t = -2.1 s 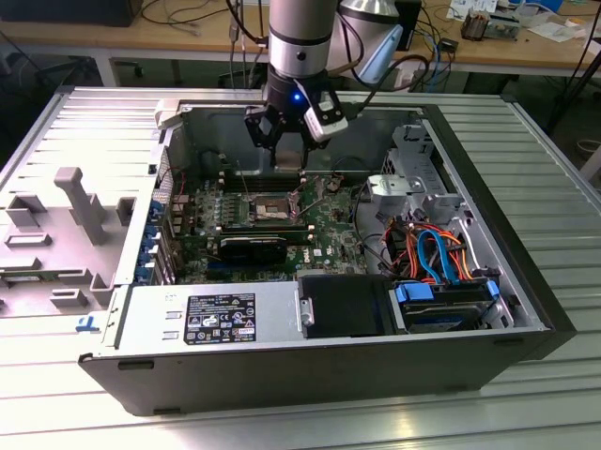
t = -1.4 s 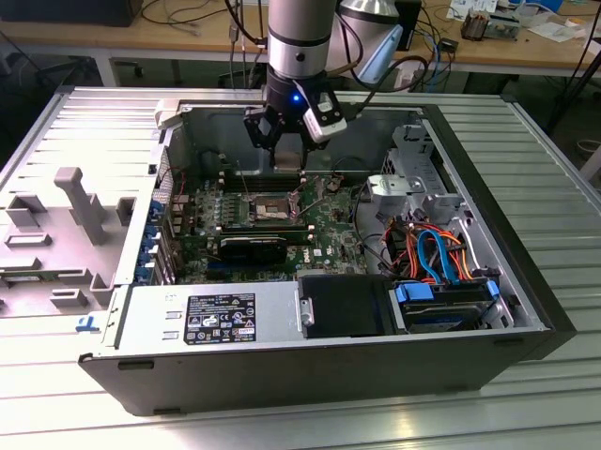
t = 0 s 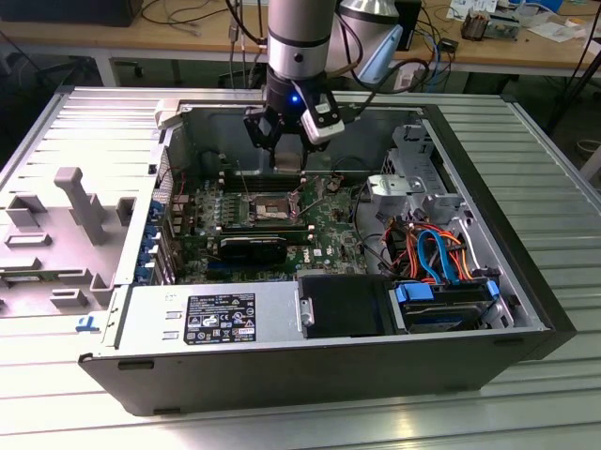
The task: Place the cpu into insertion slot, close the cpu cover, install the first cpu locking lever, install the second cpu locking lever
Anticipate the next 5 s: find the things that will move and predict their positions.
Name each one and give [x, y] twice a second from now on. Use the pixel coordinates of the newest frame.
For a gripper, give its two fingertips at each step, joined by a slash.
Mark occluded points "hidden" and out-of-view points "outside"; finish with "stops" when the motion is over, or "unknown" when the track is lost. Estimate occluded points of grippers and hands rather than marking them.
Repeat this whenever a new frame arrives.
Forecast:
gripper: [301, 166]/[275, 164] [300, 168]/[273, 167] [298, 171]/[272, 169] [297, 174]/[270, 173] stops

